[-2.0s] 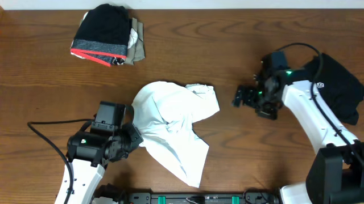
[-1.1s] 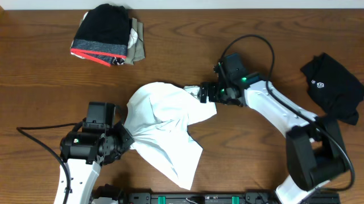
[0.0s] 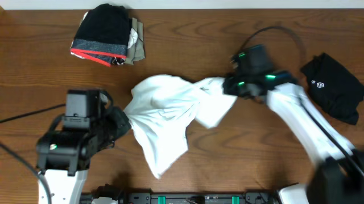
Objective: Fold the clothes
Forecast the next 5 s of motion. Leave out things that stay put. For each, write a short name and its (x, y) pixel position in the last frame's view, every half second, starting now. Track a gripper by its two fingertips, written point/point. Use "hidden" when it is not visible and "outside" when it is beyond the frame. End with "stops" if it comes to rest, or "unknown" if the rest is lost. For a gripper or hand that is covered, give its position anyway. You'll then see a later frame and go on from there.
white t-shirt with green print: (174, 115) (179, 121) (183, 126) (183, 127) (183, 127) (183, 127) (185, 125) (189, 122) (201, 123) (215, 125) (215, 125)
robot's left gripper: (126, 119)/(126, 118) (123, 110)/(124, 109) (128, 114)/(129, 113) (130, 114)/(131, 114) (128, 116)/(129, 115) (128, 116)/(129, 115) (128, 116)/(129, 115) (126, 116)/(127, 116) (117, 117)/(122, 114) (110, 131)/(133, 118) (138, 153)/(160, 145)
robot's right gripper: (228, 83)/(228, 83) (271, 77)/(272, 78) (269, 84)/(281, 89) (220, 108)/(239, 109) (203, 127)/(221, 127) (203, 129)/(219, 130) (213, 127)/(213, 127) (253, 109)/(253, 109) (304, 117)/(304, 117) (290, 111)/(315, 125) (286, 107)/(313, 122)

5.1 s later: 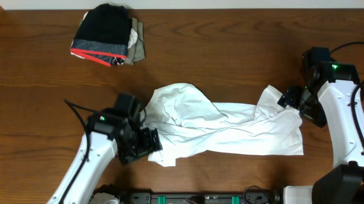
white t-shirt with green print: (215, 125) (215, 125) (215, 125) (215, 125) (215, 125) (215, 125) (215, 125) (215, 125) (215, 125) (214, 125) (207, 126)
robot's left gripper: (140, 156)/(162, 148) (146, 171)/(167, 161) (155, 177)/(174, 163) (156, 176)/(173, 160) (156, 177)/(172, 161) (156, 178)/(172, 162) (158, 178)/(175, 162) (161, 176)/(176, 162) (170, 169)/(172, 168) (157, 163)/(157, 163) (142, 156)/(142, 155)
robot's right gripper: (286, 107)/(312, 122) (284, 105)/(311, 120) (283, 105)/(310, 120) (283, 105)/(309, 120) (282, 105)/(309, 120) (282, 105)/(309, 120) (282, 105)/(309, 120) (282, 106)/(309, 120) (282, 107)/(309, 121) (281, 108)/(310, 124) (277, 117)/(303, 133)

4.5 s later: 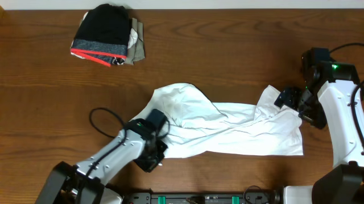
white t-shirt with green print: (214, 125) (207, 126) (200, 127) (196, 127) (196, 127) (196, 127) (196, 127) (196, 127) (195, 127) (193, 122) (193, 114)
robot's left gripper: (157, 163)/(157, 163) (142, 156)/(142, 155) (129, 153)/(129, 153) (117, 154)/(118, 153) (115, 158)/(118, 149) (108, 154)/(114, 143) (104, 159)/(118, 141) (101, 159)/(117, 140) (102, 159)/(117, 140) (103, 158)/(119, 140) (110, 157)/(126, 141)
robot's right gripper: (281, 108)/(310, 124) (277, 117)/(303, 133) (261, 124)/(286, 138) (253, 125)/(275, 136) (249, 127)/(273, 136) (248, 135)/(275, 144) (238, 147)/(258, 150) (233, 156)/(239, 157) (230, 151)/(233, 152) (224, 123)/(226, 124) (232, 80)/(254, 85)

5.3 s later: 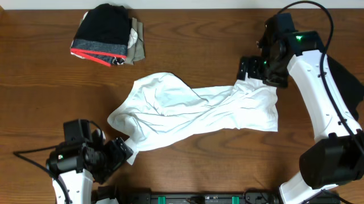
robot's left gripper: (115, 168)/(133, 151) (120, 166)/(138, 151) (122, 165)/(141, 149) stops
robot's right gripper: (238, 78)/(266, 84) (272, 86)/(302, 95) (262, 97)/(288, 103) (258, 106)/(282, 107) (261, 104)/(285, 107) (263, 101)/(286, 107) (253, 109)/(273, 114) (252, 112)/(270, 118) (265, 114)/(284, 122) (262, 115)/(279, 122) (259, 118)/(276, 125)

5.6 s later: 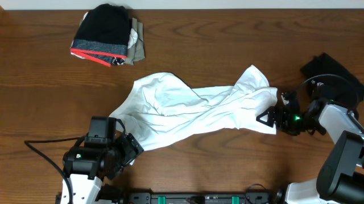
white t-shirt with green print: (193, 109) (193, 109) (193, 109) (193, 109) (193, 109) (193, 109) (193, 109) (193, 109) (193, 109) (196, 106) (210, 102)
robot's left gripper: (121, 163)/(141, 147) (121, 163)/(141, 147) (127, 163)/(143, 148) (125, 174)/(140, 157) (122, 170)/(137, 154) (126, 169)/(140, 155) (128, 163)/(141, 149) (135, 152)/(136, 151) (135, 155)/(136, 154) (129, 127)/(129, 126) (114, 93)/(114, 92)
robot's right gripper: (257, 118)/(272, 125) (263, 121)/(265, 122) (264, 120)/(264, 120) (264, 120)/(264, 120) (264, 120)/(264, 120) (265, 120)/(265, 120) (265, 121)/(265, 121) (265, 121)/(265, 121) (266, 119)/(266, 119) (282, 98)/(282, 98) (309, 66)/(309, 66)

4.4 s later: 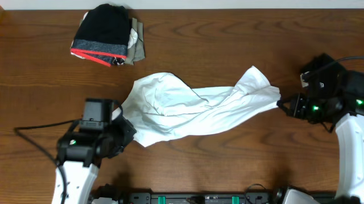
white t-shirt with green print: (192, 107) (212, 103) (202, 102) (201, 94) (209, 67) (216, 38) (242, 27) (264, 52) (259, 60) (237, 60) (233, 51)
robot's left gripper: (131, 132)/(131, 132) (118, 99)/(118, 99) (94, 78)/(94, 77) (87, 36)/(87, 35) outside outside outside (174, 29)/(174, 28) (166, 30)/(166, 30) (152, 11)/(152, 11) outside
robot's right gripper: (278, 102)/(278, 102) (302, 73)/(302, 73) (328, 56)/(328, 56) (350, 38)/(350, 38) outside outside outside outside outside (294, 15)/(294, 15) outside

